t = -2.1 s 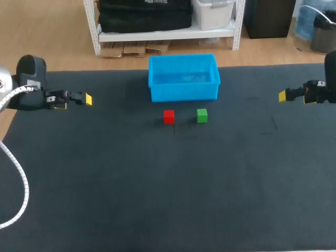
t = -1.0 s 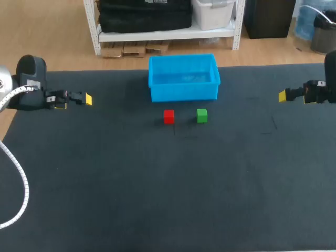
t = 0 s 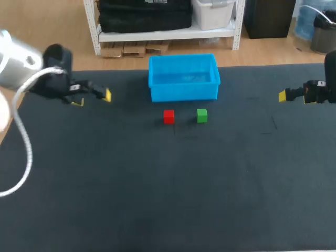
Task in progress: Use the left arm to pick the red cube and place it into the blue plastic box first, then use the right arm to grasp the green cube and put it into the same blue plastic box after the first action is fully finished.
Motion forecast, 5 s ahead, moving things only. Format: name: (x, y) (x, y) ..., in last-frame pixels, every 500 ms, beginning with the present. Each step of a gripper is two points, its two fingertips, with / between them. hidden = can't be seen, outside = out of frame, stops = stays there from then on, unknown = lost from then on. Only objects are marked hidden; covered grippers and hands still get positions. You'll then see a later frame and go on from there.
red cube: (169, 117) (169, 117) (169, 117) (169, 117) (169, 117) (169, 117) (169, 117) (169, 117) (169, 116) (168, 115) (167, 93)
robot's left gripper: (82, 103)/(107, 99) (105, 100)/(133, 99) (105, 99)/(134, 98) (116, 97)/(146, 96) (135, 98)/(165, 98) (143, 102)/(172, 102) (150, 109)/(177, 107) (151, 117)/(177, 114) (156, 118)/(172, 117) (161, 117)/(170, 117) (162, 94)/(172, 94)

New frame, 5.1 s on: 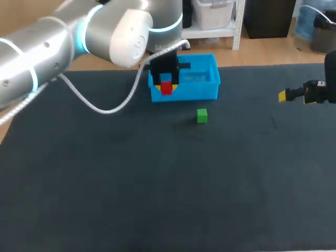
red cube: (166, 88) (162, 83) (155, 83) (153, 78) (156, 69) (163, 68) (167, 72) hidden hidden hidden hidden
robot's left gripper: (161, 89)/(170, 89) (159, 82)/(169, 84) (150, 81)/(160, 83) (146, 78)/(155, 80) (151, 69)/(159, 71) (159, 64)/(167, 66) (165, 72)/(173, 73) (164, 75)/(173, 76) (157, 69)/(180, 73) (157, 59)/(181, 64) (145, 66)/(171, 69)

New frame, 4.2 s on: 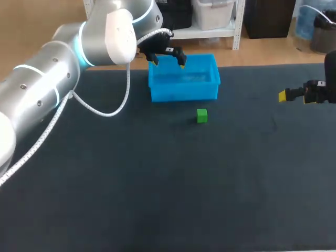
robot's left gripper: (157, 64)/(181, 67) (153, 60)/(178, 64) (139, 72)/(164, 76) (123, 93)/(149, 97) (115, 97)/(141, 101) stops
robot's right gripper: (280, 99)/(303, 101) (280, 99)/(303, 101) (280, 99)/(303, 101) (280, 99)/(303, 101) (280, 99)/(303, 101) (280, 99)/(303, 101) (260, 96)/(285, 89) (226, 109)/(254, 101) (221, 108)/(250, 101) (208, 113)/(238, 108) (193, 113)/(221, 110)

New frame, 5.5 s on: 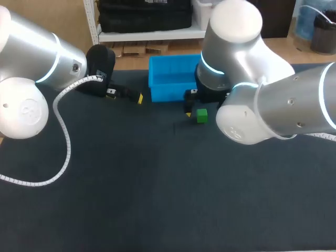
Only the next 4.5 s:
green cube: (202, 115) (202, 115) (202, 115) (204, 114) (208, 102) (213, 87) (210, 81) (206, 76) (199, 71) (195, 68)
robot's right gripper: (191, 115)/(218, 111) (188, 118)/(214, 113) (191, 119)/(217, 115) (200, 117)/(209, 116) (202, 102)/(211, 102) (209, 89)/(219, 89) (210, 84)/(220, 84) (196, 76)/(206, 75) (191, 71)/(200, 70) (188, 69)/(197, 69)

